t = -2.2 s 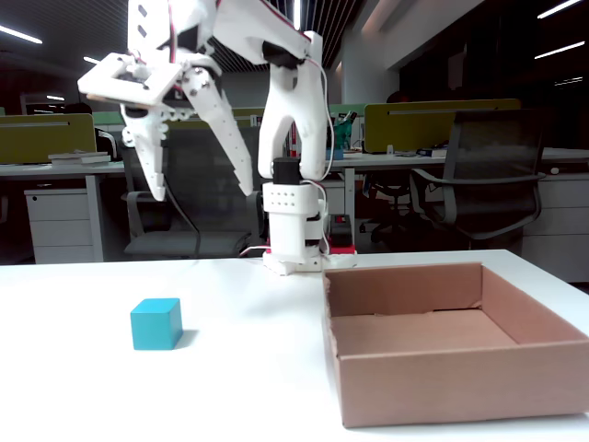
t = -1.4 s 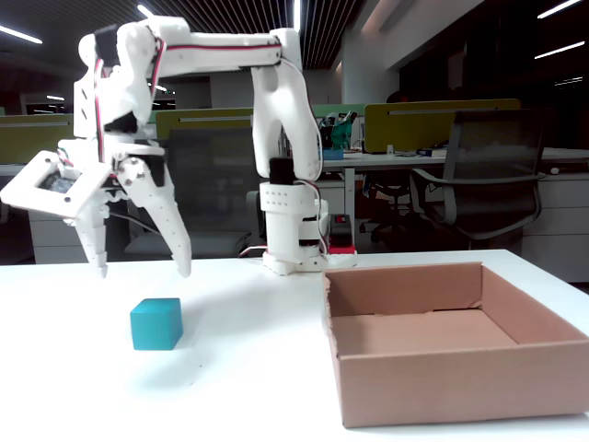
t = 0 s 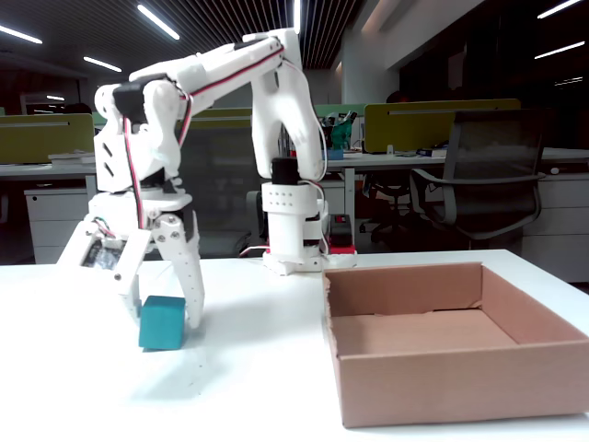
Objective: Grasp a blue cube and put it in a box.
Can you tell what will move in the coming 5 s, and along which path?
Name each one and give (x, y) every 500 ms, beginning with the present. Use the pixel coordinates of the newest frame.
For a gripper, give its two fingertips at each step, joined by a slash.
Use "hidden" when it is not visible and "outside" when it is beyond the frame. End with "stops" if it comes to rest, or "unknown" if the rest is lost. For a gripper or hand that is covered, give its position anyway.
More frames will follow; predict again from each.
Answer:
blue cube: (162, 322) (162, 324) (160, 316) (201, 271) (254, 216) (306, 162) (383, 183) (408, 260) (405, 306) (404, 315) (403, 324)
white robot gripper: (141, 325)/(194, 327) (141, 326)/(189, 328) (138, 315)/(185, 320) (178, 271)/(227, 274) (229, 219)/(281, 220) (280, 167)/(335, 166) (354, 192)/(411, 186) (379, 266)/(436, 260) (378, 310)/(434, 304) (377, 317)/(439, 311) (376, 323)/(444, 319)

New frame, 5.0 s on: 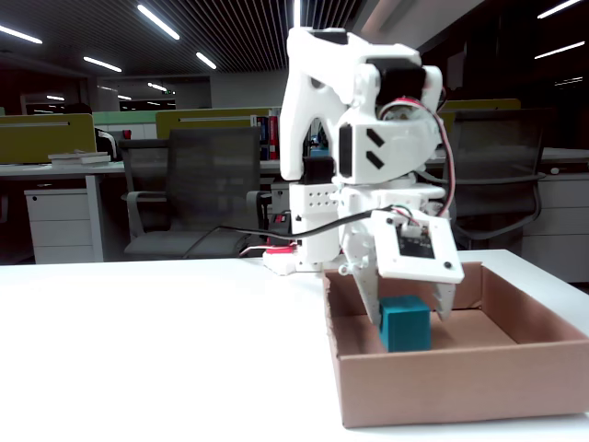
white robot gripper: (376, 323)/(444, 319) (361, 285)/(444, 273) (345, 248)/(445, 227) (325, 218)/(422, 199) (310, 199)/(404, 182) (320, 225)/(404, 209) (328, 256)/(405, 240) (334, 271)/(405, 255) stops

